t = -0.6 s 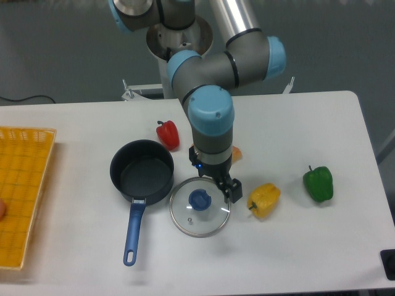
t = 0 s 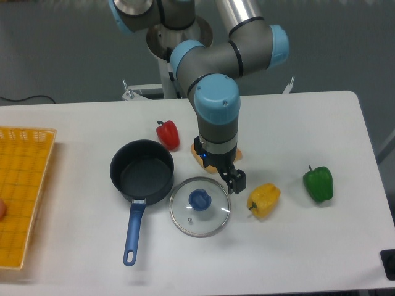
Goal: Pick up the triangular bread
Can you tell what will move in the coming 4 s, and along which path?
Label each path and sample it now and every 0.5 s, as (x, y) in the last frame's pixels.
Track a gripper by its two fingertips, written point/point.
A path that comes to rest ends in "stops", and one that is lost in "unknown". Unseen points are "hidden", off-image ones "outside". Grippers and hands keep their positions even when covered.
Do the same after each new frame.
triangular bread: (214, 157) (214, 157) (214, 157) (214, 157) (214, 157) (214, 157) (218, 157) (223, 154) (226, 147)
gripper: (232, 192)/(209, 167) (233, 185)/(213, 160) (231, 171)/(222, 142) (228, 169)/(220, 140) (224, 166)/(216, 139) (221, 164)/(215, 142) (222, 161)/(219, 151) (226, 155)/(224, 150) (231, 148)/(228, 143)

